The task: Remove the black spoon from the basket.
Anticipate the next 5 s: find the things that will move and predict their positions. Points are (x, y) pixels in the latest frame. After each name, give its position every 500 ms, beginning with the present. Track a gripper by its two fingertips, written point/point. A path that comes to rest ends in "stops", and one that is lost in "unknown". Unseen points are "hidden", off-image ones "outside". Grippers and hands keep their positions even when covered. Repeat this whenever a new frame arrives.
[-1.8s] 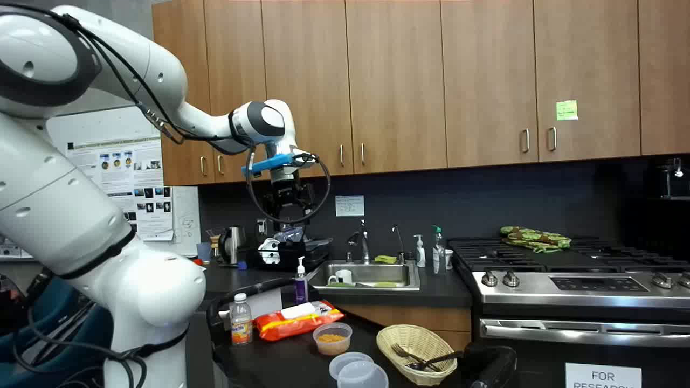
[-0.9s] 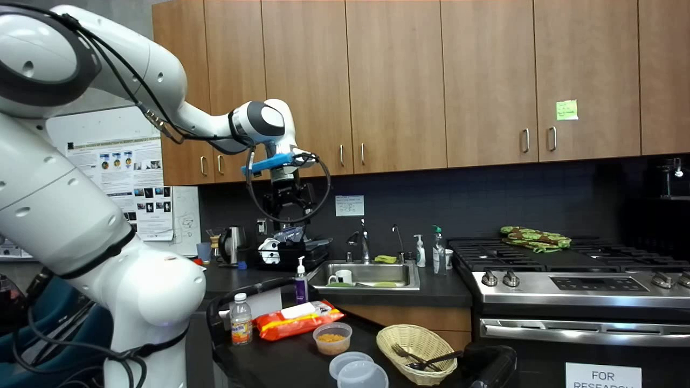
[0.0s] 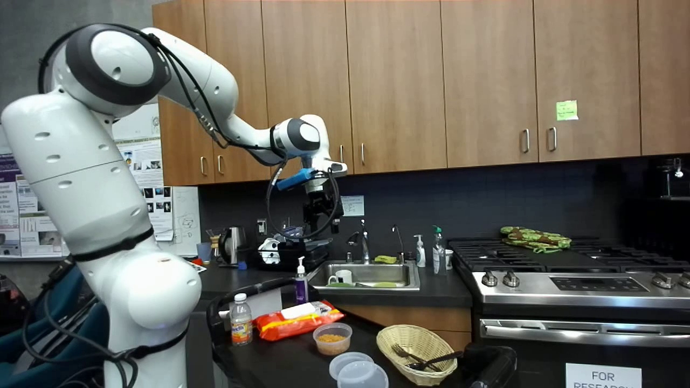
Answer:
gripper: (334, 235)/(315, 237) (353, 236)/(335, 238) (352, 236)/(334, 238) (357, 242)/(341, 243) (381, 258)/(368, 257) (410, 273)/(400, 270) (425, 296)/(420, 293) (429, 325)/(427, 319) (440, 342)/(439, 334) (451, 354)/(451, 345) (449, 358)/(449, 348)

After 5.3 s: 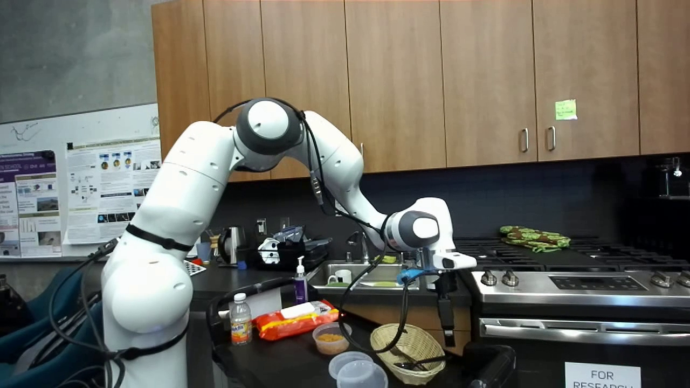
black spoon: (422, 362) (422, 362) (422, 362) (422, 362) (422, 362) (422, 362) (424, 364) (418, 364) (411, 360) (409, 354) (406, 348)
gripper: (451, 347)/(449, 336) (440, 340)/(437, 329) (417, 351)/(412, 340) (411, 352)/(407, 342) (420, 358)/(420, 348) (426, 366)/(429, 356) (434, 372)/(439, 363) (429, 379)/(431, 373) (419, 366)/(419, 363) (418, 360)/(418, 358) (416, 355)/(416, 354)

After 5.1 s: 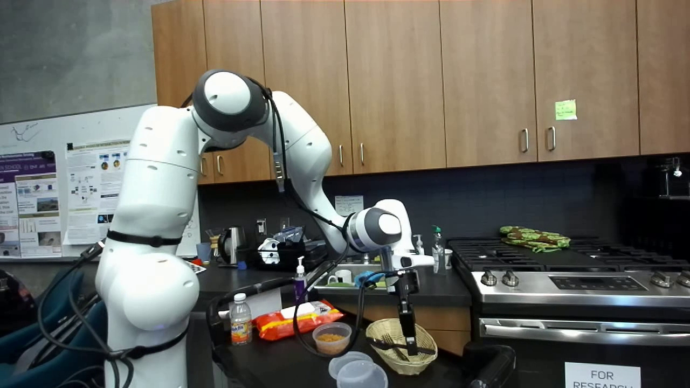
black spoon: (405, 347) (367, 338) (333, 330) (305, 323) (281, 319) (269, 326) (264, 339) (261, 350) (261, 352) stops
gripper: (414, 355)/(414, 354) (378, 346)/(378, 345) (344, 337)/(342, 337) (317, 330)/(314, 329) (291, 319)/(288, 319) (267, 323)/(262, 323) (267, 329)/(263, 329) (273, 344)/(269, 344) (282, 339)/(266, 338) (295, 310)/(271, 309) (306, 291)/(281, 292)

